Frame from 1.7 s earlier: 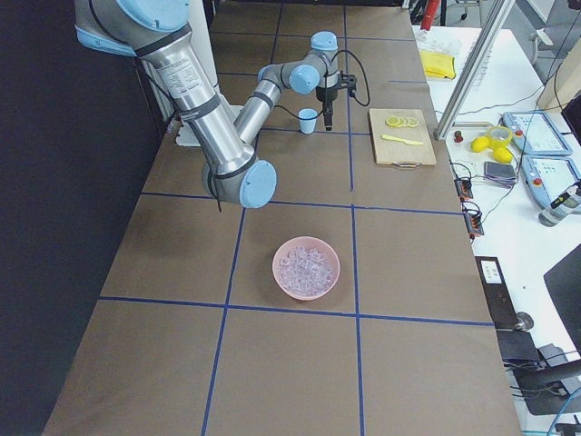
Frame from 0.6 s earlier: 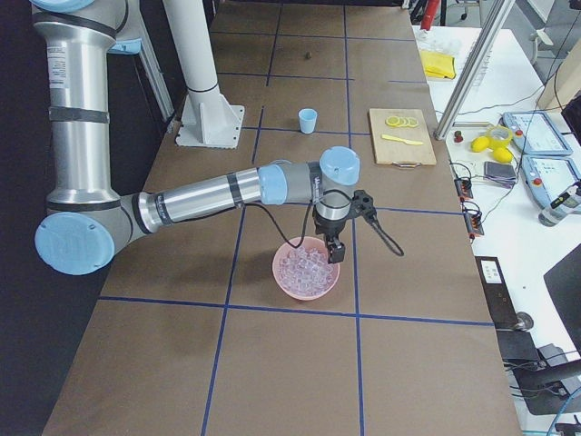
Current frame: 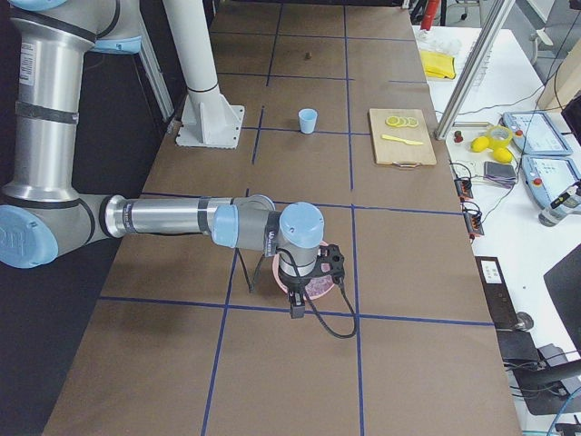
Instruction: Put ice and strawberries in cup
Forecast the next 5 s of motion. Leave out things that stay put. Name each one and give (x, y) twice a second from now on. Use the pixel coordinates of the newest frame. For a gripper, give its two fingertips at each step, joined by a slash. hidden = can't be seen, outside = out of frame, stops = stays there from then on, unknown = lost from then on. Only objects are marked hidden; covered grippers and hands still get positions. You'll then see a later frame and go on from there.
small red strawberry: (309, 55) (309, 55) (309, 55) (309, 55) (309, 55) (309, 55) (309, 55) (308, 53) (308, 50) (307, 44) (306, 41)
robot's left gripper: (334, 2)/(329, 9) (334, 5)/(330, 11) (331, 24)/(327, 30) (324, 48)/(322, 56) (319, 52)/(316, 61) (317, 52)/(314, 60) (315, 54)/(312, 62) (313, 58)/(312, 61) (313, 56)/(312, 59) (311, 47)/(310, 50) (312, 39)/(311, 43)

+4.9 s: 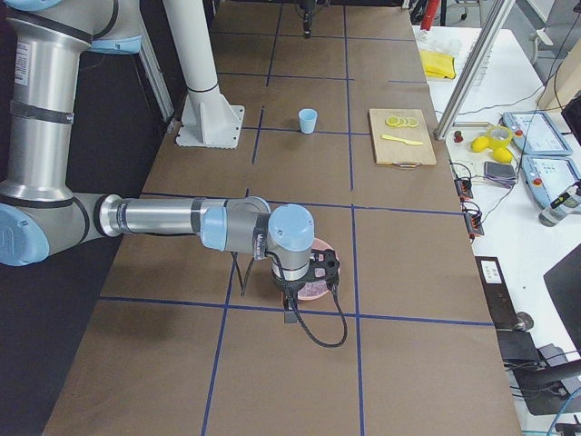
small red strawberry: (307, 36) (305, 57) (304, 78) (303, 96) (305, 101) hidden hidden hidden hidden hidden hidden
robot's left gripper: (310, 40)/(309, 43) (307, 50)/(306, 53) (302, 77)/(301, 81) (307, 98)/(308, 102) (309, 102)/(310, 106) (309, 99)/(310, 107) (309, 95)/(310, 107) (310, 78)/(307, 89) (320, 47)/(314, 57) (327, 18)/(320, 27) outside/(324, 7)

